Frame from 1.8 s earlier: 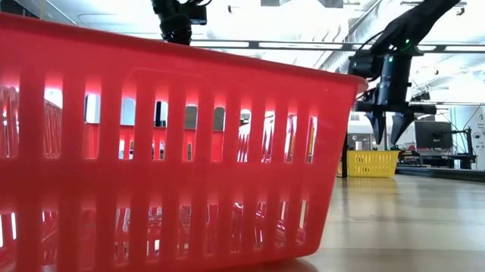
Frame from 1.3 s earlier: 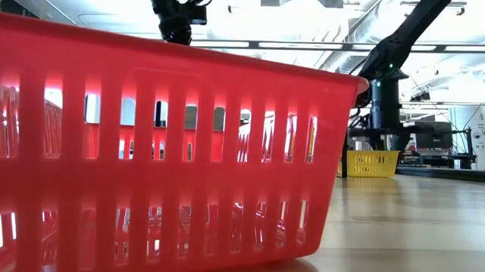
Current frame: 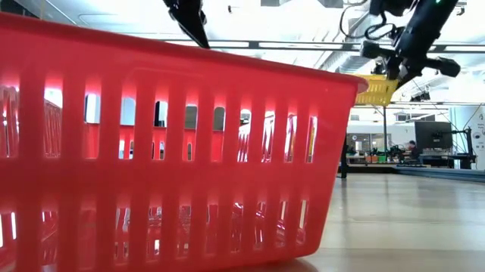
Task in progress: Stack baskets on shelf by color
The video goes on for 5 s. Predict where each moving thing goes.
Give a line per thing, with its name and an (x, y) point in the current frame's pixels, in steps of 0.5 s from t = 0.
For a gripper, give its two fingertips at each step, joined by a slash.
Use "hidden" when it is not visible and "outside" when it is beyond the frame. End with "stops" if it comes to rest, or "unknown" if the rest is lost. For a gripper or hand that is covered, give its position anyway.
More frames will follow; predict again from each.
yellow plastic basket: (366, 90) (352, 71) (337, 48) (308, 60) (279, 72) (251, 79) (238, 67) (230, 53) (225, 45) (227, 45) (230, 45)
robot's left gripper: (208, 43)/(206, 38) (210, 25)/(208, 15) (207, 7)/outside outside (241, 19)/(240, 11) (259, 21)/(259, 17) (233, 36)/(227, 35) (230, 38)/(224, 38) (230, 41)/(232, 38) (230, 40)/(235, 28) (230, 39)/(238, 28)
robot's right gripper: (385, 95)/(385, 95) (369, 79)/(369, 79) (349, 60)/(349, 60) (313, 68)/(313, 68) (285, 97)/(285, 97) (261, 95)/(261, 95) (263, 89)/(263, 89) (251, 76)/(251, 76) (249, 65)/(249, 65) (251, 63)/(251, 63) (254, 56)/(254, 56)

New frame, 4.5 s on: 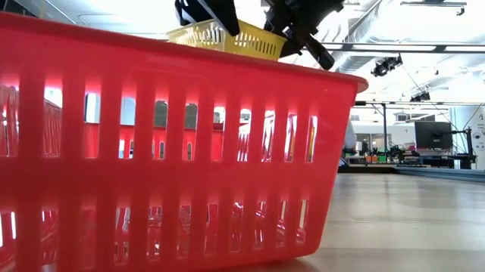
yellow plastic basket: (227, 45) (230, 45) (224, 37) (222, 34) (222, 38) (221, 42) (232, 49) (249, 60) (266, 70) (276, 77) (282, 57)
robot's left gripper: (230, 40)/(235, 28) (230, 39)/(238, 28) (225, 35)/(225, 24) (227, 32)/(227, 28) (222, 33)/(222, 32) (205, 40)/(205, 40) (224, 52)/(223, 53) (260, 66)/(259, 66) (267, 68)/(266, 69) (275, 74)/(275, 74) (282, 49)/(282, 49)
robot's right gripper: (251, 63)/(251, 63) (254, 56)/(254, 56) (246, 51)/(246, 51) (245, 50)/(245, 50) (241, 50)/(247, 58) (256, 42)/(268, 55) (287, 19)/(296, 30) (303, 32)/(313, 39) (306, 38)/(316, 45) stops

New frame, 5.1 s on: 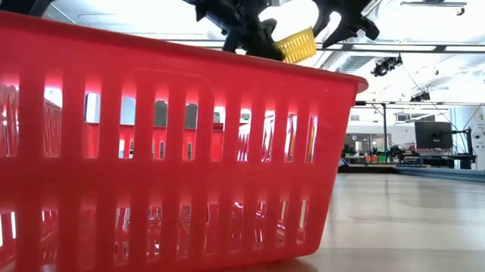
yellow plastic basket: (283, 52) (286, 74) (288, 93) (290, 109) (293, 125) (294, 130) (295, 134) stops
robot's left gripper: (283, 49)/(283, 49) (276, 75)/(276, 75) (280, 84)/(280, 84) (279, 100)/(279, 100) (281, 107)/(281, 107) (284, 106)/(280, 108) (282, 107)/(278, 109) (284, 104)/(280, 106) (280, 105)/(276, 107) (281, 99)/(277, 101) (259, 72)/(257, 73)

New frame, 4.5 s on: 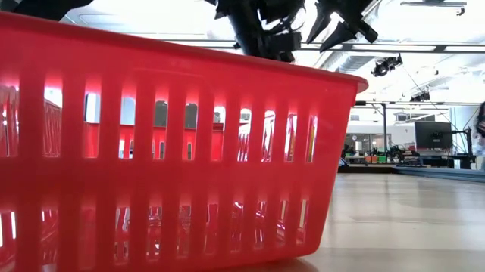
red plastic basket: (165, 151) (165, 151) (165, 151) (165, 151) (165, 151) (165, 151) (194, 139) (265, 110) (214, 74) (197, 64) (202, 71)
robot's left gripper: (281, 99)/(277, 101) (259, 72)/(257, 73) (222, 40)/(219, 38) (176, 13)/(172, 6) (116, 23)/(113, 16) (100, 32)/(96, 26) (102, 31)/(99, 25) (99, 30)/(96, 24) (101, 34)/(93, 19) (115, 8)/outside outside
robot's right gripper: (307, 43)/(318, 50) (305, 42)/(314, 51) (303, 24)/(312, 39) (295, 21)/(304, 41) (256, 19)/(267, 50) (236, 94)/(252, 122) (238, 142)/(256, 166) (237, 161)/(238, 162) (216, 119)/(216, 119) (224, 91)/(224, 91) (231, 65)/(231, 65)

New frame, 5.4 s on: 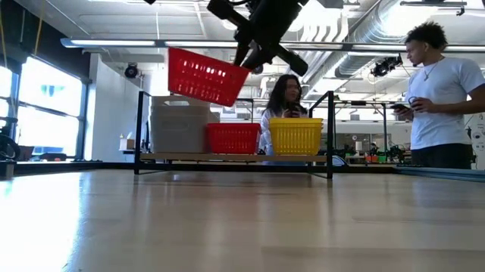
red plastic basket: (207, 77) (188, 58) (166, 43) (147, 32) (152, 28) (158, 24) (154, 23) (123, 43) (160, 25) (213, 35) (238, 73)
robot's left gripper: outside outside (151, 13)/(133, 7) (142, 26)/(125, 25) (133, 32)/(115, 35) (130, 33)/(124, 35) (123, 30)/(122, 31) (114, 25)/(114, 25) (155, 5)/(155, 5) (219, 8)/(219, 8) (246, 45)/(246, 45)
robot's right gripper: (233, 78)/(233, 78) (221, 68)/(221, 68) (210, 53)/(210, 53) (193, 31)/(193, 31) (187, 22)/(187, 22) (187, 19)/(187, 19) (185, 18)/(185, 18) (186, 15)/(194, 28) outside outside outside

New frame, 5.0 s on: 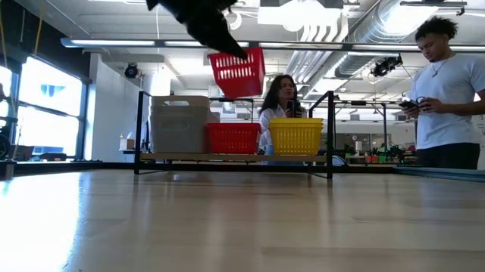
red plastic basket: (238, 73) (240, 99) (241, 108) (241, 116) (242, 124) (241, 129) (240, 134) stops
robot's left gripper: (246, 45)/(246, 45) (249, 76)/(249, 76) (246, 97)/(246, 97) (249, 104)/(249, 104) (253, 102)/(253, 102) (252, 101)/(252, 101) (247, 73)/(248, 70) (219, 20)/(219, 11) outside (115, 12)/outside (115, 34)/(108, 19)

